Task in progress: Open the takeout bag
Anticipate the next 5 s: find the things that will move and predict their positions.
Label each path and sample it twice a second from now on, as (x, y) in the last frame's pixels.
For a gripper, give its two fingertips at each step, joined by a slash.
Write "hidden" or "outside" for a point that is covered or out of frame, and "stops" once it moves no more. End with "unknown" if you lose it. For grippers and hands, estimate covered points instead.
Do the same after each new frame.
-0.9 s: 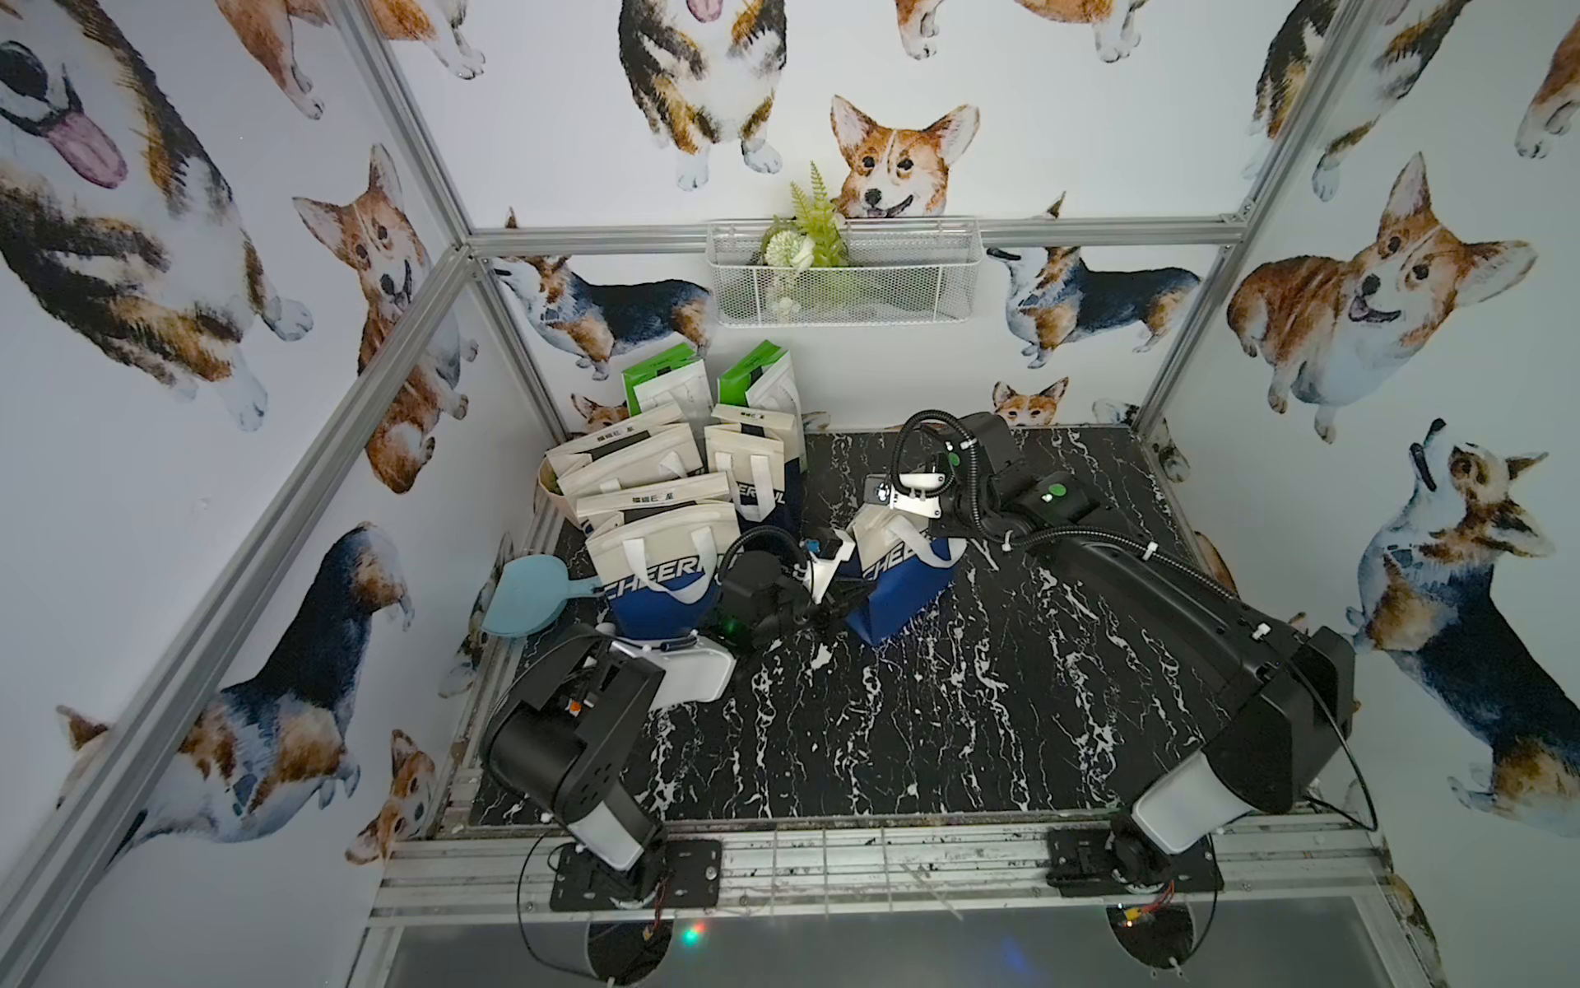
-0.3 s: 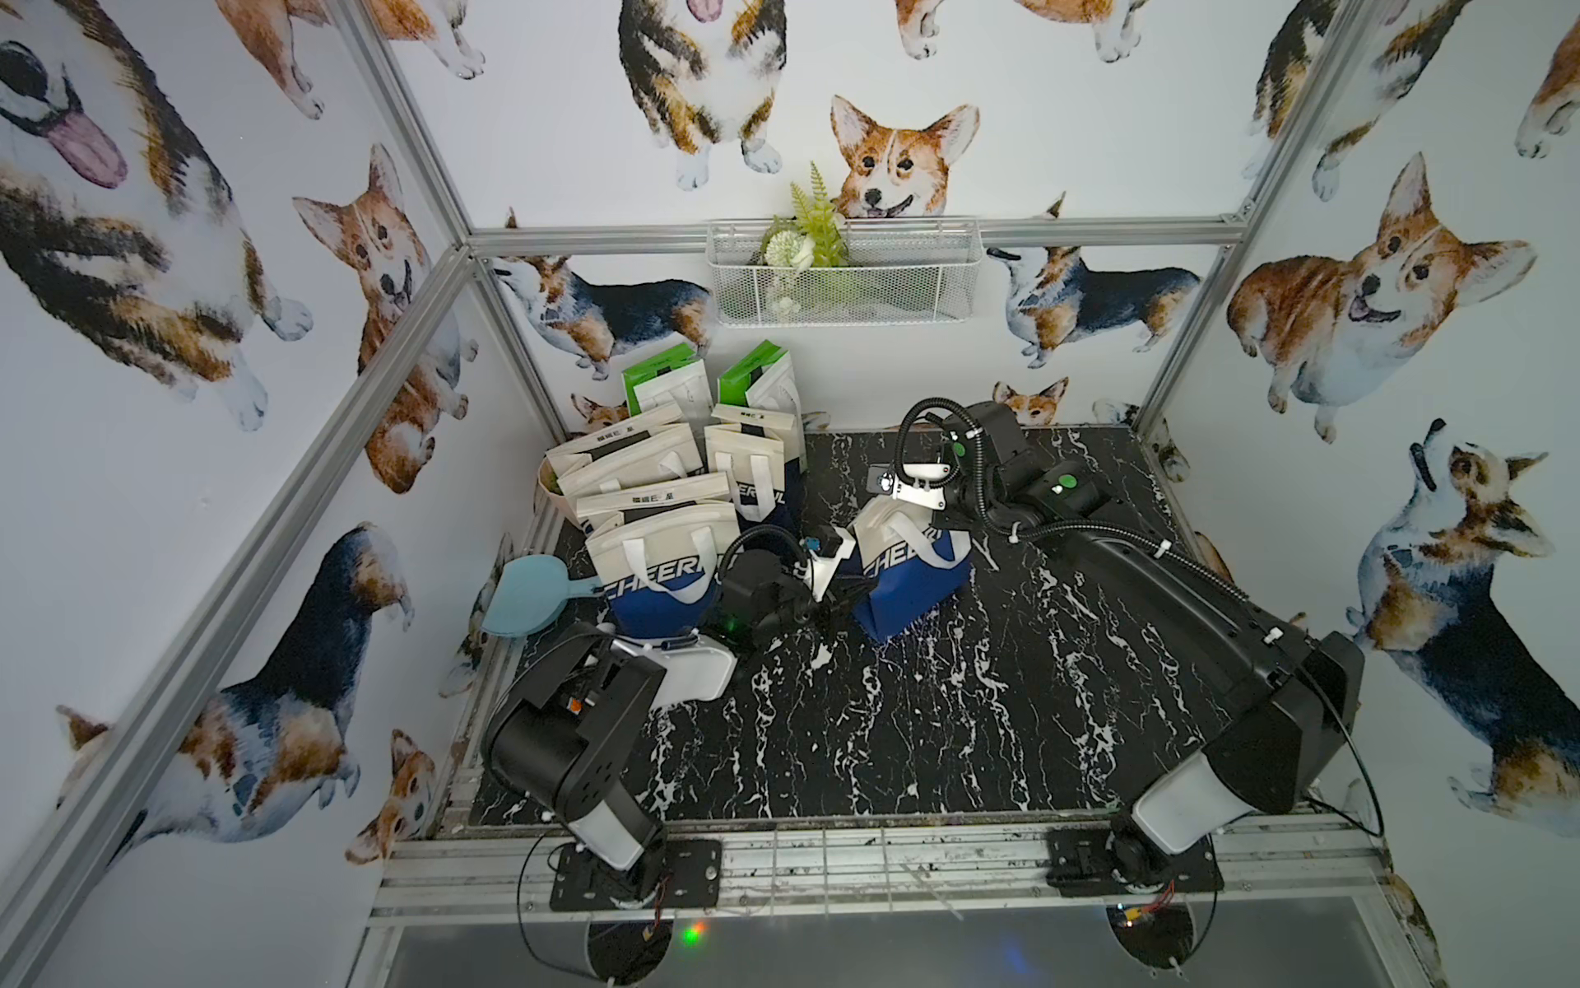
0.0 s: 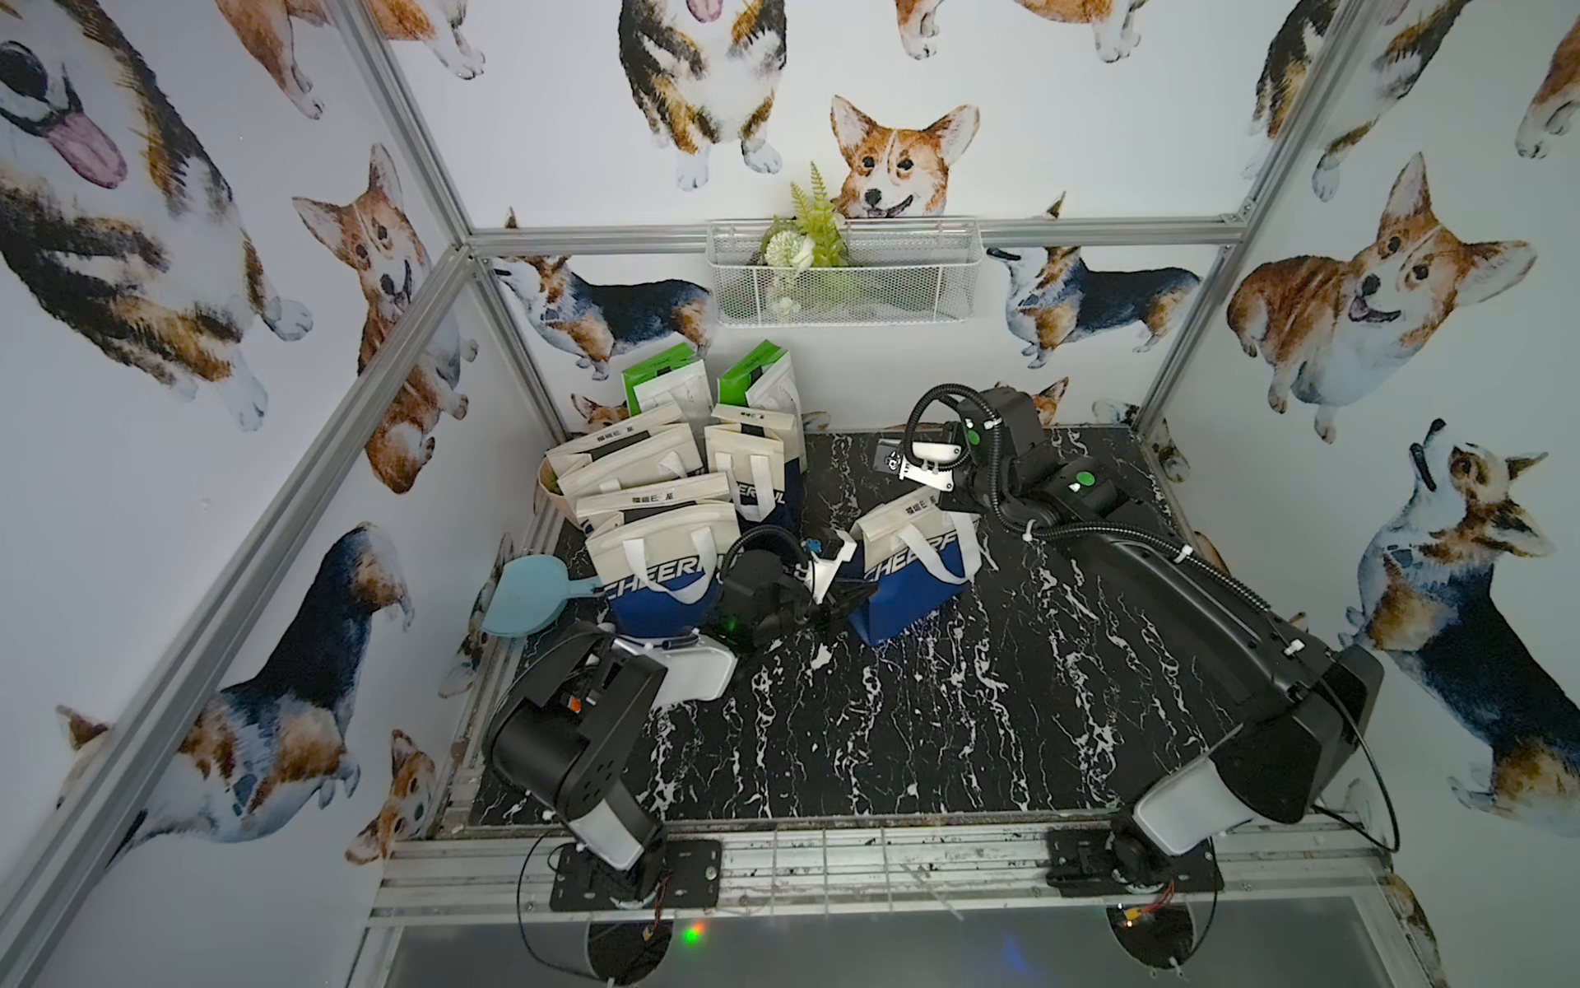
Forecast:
right gripper: (918, 484)/(928, 501) (920, 521)/(930, 540) (914, 532)/(924, 549) (906, 523)/(916, 538) (901, 521)/(911, 534) (901, 512)/(909, 522) (901, 509)/(908, 519) (913, 516)/(920, 526) (912, 515)/(919, 524) (916, 509)/(923, 519) (932, 509)/(939, 521)

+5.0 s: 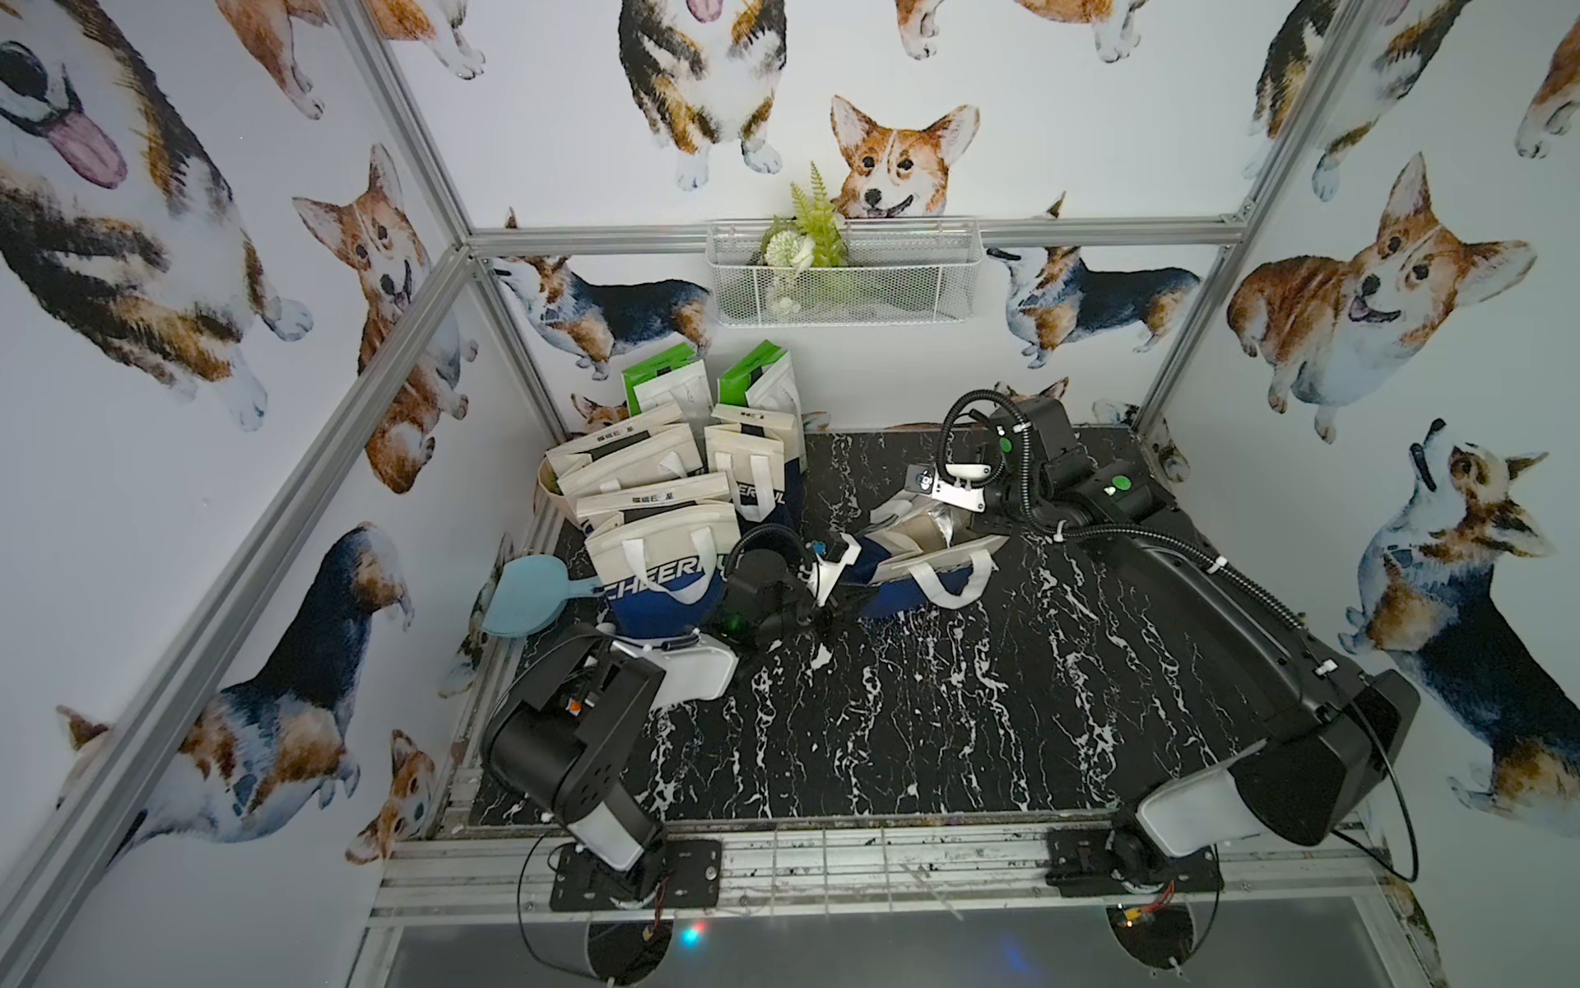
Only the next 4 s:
blue and white takeout bag: (923, 553) (921, 546) (896, 536) (854, 548) (839, 556) stops
blue and white takeout bag: (667, 561) (667, 561) (667, 561) (667, 561) (667, 561) (667, 561) (665, 551) (661, 530) (659, 519)
left gripper: (869, 583)/(876, 593) (866, 578)/(874, 588) (847, 566)/(854, 576) (805, 568)/(815, 585) (773, 585)/(797, 600) (724, 613)/(764, 626) (675, 614)/(724, 628) (656, 586)/(706, 599) (657, 571)/(706, 583)
right gripper: (933, 509)/(941, 521) (955, 489)/(968, 506) (1010, 519)/(1022, 538) (1015, 543)/(1024, 556) (995, 563)/(1007, 576) (1016, 600)/(1039, 600) (1031, 616)/(1061, 610) (1038, 606)/(1068, 602) (1047, 590)/(1077, 587)

